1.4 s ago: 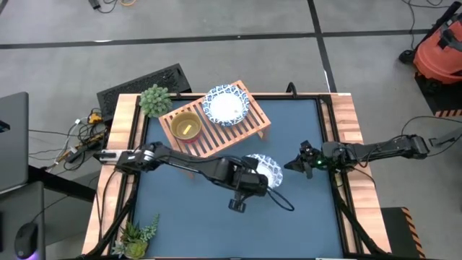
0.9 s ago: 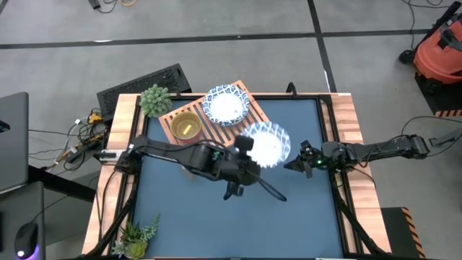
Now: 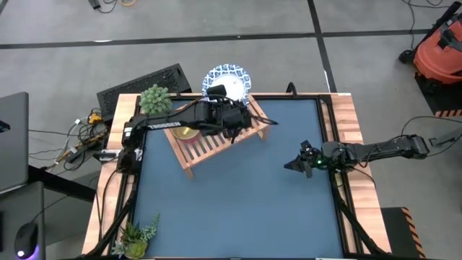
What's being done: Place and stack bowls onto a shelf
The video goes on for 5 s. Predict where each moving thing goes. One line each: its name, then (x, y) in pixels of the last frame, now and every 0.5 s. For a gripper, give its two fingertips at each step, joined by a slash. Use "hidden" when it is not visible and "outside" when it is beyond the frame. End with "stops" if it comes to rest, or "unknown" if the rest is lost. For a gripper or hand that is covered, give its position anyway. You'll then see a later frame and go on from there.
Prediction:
blue and white patterned bowl: (227, 87) (228, 97) (227, 104) (227, 106) (227, 112) stops
robot's left gripper: (231, 104)/(231, 104) (230, 112)/(230, 112) (230, 119)/(230, 119) (231, 119)/(232, 125) (233, 114)/(235, 124) (234, 115)/(236, 126) (227, 120)/(229, 133) (219, 129)/(217, 144) (211, 145)/(207, 161) (194, 146)/(190, 160) (172, 149)/(168, 160)
robot's right gripper: (285, 167)/(285, 166) (285, 167)/(285, 166) (285, 167)/(285, 166) (285, 167)/(285, 166) (285, 167)/(285, 166) (285, 167)/(285, 166) (285, 164)/(285, 164) (298, 152)/(297, 151) (311, 142)/(310, 141) (308, 143)/(307, 142) (306, 142)/(306, 140)

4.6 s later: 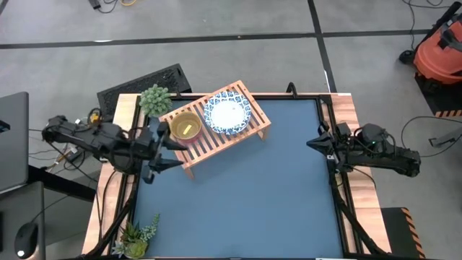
robot's left gripper: (188, 148)/(184, 161) (171, 149)/(167, 160) (175, 156)/(171, 165) (178, 158)/(175, 167) (180, 157)/(178, 166) stops
robot's right gripper: (308, 143)/(307, 142) (306, 143)/(305, 141) (300, 147)/(300, 145) (292, 153)/(291, 151) stops

